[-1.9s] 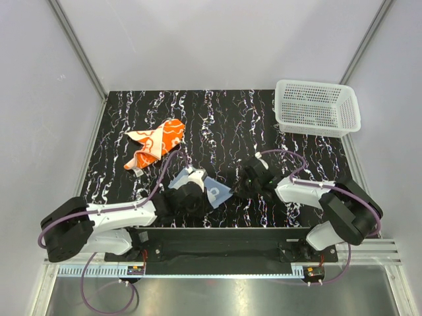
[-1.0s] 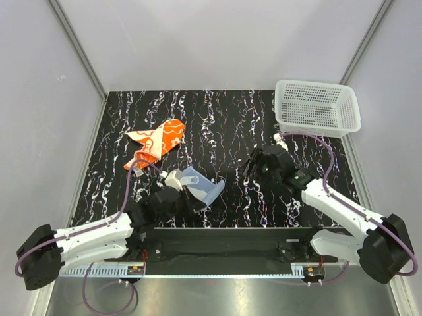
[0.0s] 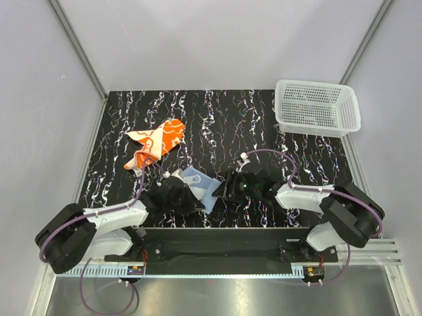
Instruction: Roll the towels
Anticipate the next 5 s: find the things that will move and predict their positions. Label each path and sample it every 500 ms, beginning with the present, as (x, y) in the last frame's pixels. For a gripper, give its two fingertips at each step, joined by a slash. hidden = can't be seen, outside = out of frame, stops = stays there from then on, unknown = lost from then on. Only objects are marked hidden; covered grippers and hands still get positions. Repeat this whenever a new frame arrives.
light blue towel: (198, 189) (198, 188) (198, 188) (197, 187) (197, 187) (198, 187) (201, 189) (203, 191) (208, 193) (214, 196) (214, 198)
robot's left gripper: (203, 207)/(204, 206) (207, 207)/(207, 206) (201, 208)/(207, 206) (202, 200)/(216, 205) (208, 204)/(221, 213) (210, 205)/(222, 214) (210, 204)/(221, 212) (213, 209)/(213, 209) (214, 210)/(215, 210) (217, 211)/(218, 211) (221, 207)/(221, 207)
robot's right gripper: (213, 194)/(223, 197) (210, 193)/(220, 195) (212, 193)/(216, 194) (215, 192)/(218, 192) (216, 194)/(220, 194) (216, 196)/(220, 197) (219, 199)/(222, 200) (219, 201)/(224, 202) (232, 193)/(240, 195) (247, 185)/(256, 187) (240, 188)/(248, 191)

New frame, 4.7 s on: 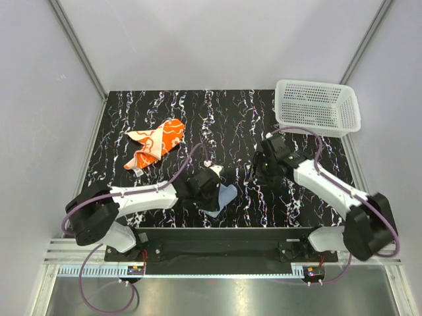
robot's left gripper: (218, 208)/(218, 208) (221, 207)/(221, 206) (219, 206)/(219, 206) (216, 207)/(219, 206) (206, 199)/(220, 203) (221, 197)/(234, 206) (220, 200)/(233, 208) (216, 200)/(229, 210) (225, 202)/(237, 214) (223, 196)/(235, 207) (221, 199)/(231, 207)
robot's right gripper: (246, 180)/(256, 183) (232, 193)/(239, 196) (221, 194)/(230, 199) (218, 194)/(221, 195) (226, 193)/(229, 195) (235, 201)/(238, 202) (233, 200)/(237, 201) (228, 190)/(231, 191) stops

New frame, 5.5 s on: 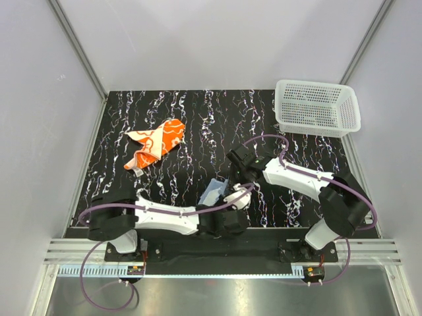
light blue towel: (214, 195) (215, 199) (214, 201) (215, 203) (215, 205) (217, 206) (219, 207) (223, 206) (226, 207) (229, 199) (232, 187)
robot's left gripper: (223, 205)/(223, 205) (221, 211)/(221, 211) (215, 206)/(215, 206) (213, 204)/(213, 204) (216, 204)/(216, 204) (212, 206)/(219, 206) (202, 204)/(216, 204) (212, 199)/(229, 208) (217, 207)/(230, 215) (224, 209)/(225, 210) (214, 183)/(215, 184)
robot's right gripper: (226, 193)/(231, 194) (232, 181)/(248, 187) (235, 183)/(249, 191) (216, 193)/(228, 200) (207, 193)/(216, 199) (214, 198)/(216, 199) (217, 199)/(220, 200) (221, 195)/(225, 196) (223, 197)/(226, 198) (219, 195)/(230, 199) (226, 176)/(245, 185)

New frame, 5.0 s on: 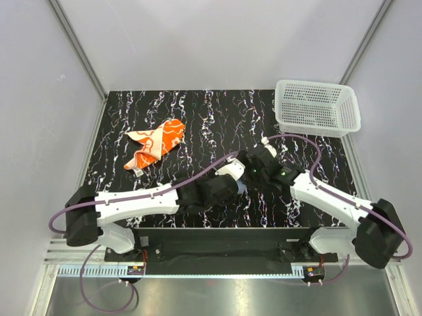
light blue towel: (232, 186) (202, 170) (203, 177) (217, 194) (218, 195) (221, 194) (218, 194) (214, 195) (238, 152) (287, 97) (293, 104)
robot's left gripper: (212, 182)/(214, 183) (179, 170)/(181, 171) (203, 192)/(204, 193) (213, 208)/(215, 209) (215, 208)/(217, 209) (218, 207)/(220, 207) (218, 207)/(220, 208) (213, 208)/(222, 208) (193, 188)/(212, 191) (160, 187)/(183, 190) (156, 183)/(180, 187)
robot's right gripper: (228, 175)/(246, 184) (254, 170)/(271, 182) (253, 185)/(271, 198) (248, 195)/(262, 209) (241, 187)/(250, 199) (227, 194)/(237, 201) (214, 192)/(224, 197) (210, 196)/(212, 197) (226, 149)/(229, 151) (283, 90)/(286, 93) (290, 101)/(293, 103)

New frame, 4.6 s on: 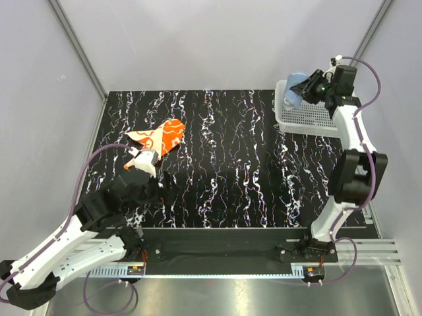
light blue towel: (295, 91) (292, 107) (293, 110) (295, 111) (296, 113) (297, 113) (297, 113) hidden (297, 113) stops
robot's left gripper: (156, 184)/(180, 188) (156, 183)/(180, 187) (157, 181)/(181, 186) (157, 180)/(181, 185) (157, 180)/(180, 184) (156, 180)/(180, 184) (156, 180)/(179, 184) (154, 176)/(177, 174) (152, 168)/(170, 158) (154, 163)/(168, 153) (159, 156)/(160, 155)
robot's right gripper: (291, 90)/(294, 92) (289, 107)/(291, 110) (289, 113)/(293, 117) (286, 111)/(298, 119) (292, 112)/(306, 122) (293, 105)/(306, 115) (298, 94)/(313, 105) (227, 128)/(244, 132) (235, 161)/(251, 166) (238, 172)/(255, 176) (238, 174)/(255, 178)

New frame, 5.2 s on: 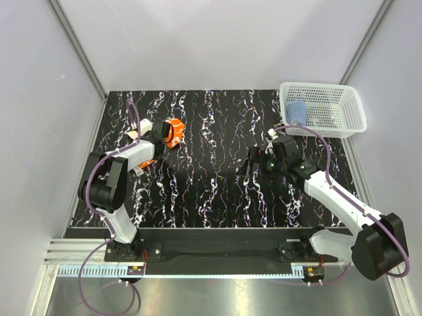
orange patterned towel: (156, 143) (167, 158) (184, 183) (191, 194) (191, 194) (189, 194) (191, 186) (195, 171) (199, 156) (208, 172) (201, 134)
robot's left gripper: (160, 153)/(160, 153) (205, 111)/(205, 111) (159, 173)/(159, 173) (151, 179)/(151, 179) (150, 177)/(150, 177) (150, 177)/(150, 177) (150, 176)/(150, 176) (150, 172)/(150, 172) (154, 163)/(154, 163) (150, 152)/(150, 152) (145, 122)/(146, 122)
robot's right gripper: (238, 174)/(255, 178) (249, 170)/(268, 176) (252, 169)/(270, 177) (223, 200)/(239, 201) (194, 215)/(209, 212) (194, 219)/(209, 216) (200, 220)/(203, 219) (208, 217)/(208, 217) (249, 151)/(249, 151) (255, 151)/(255, 151) (262, 124)/(262, 124)

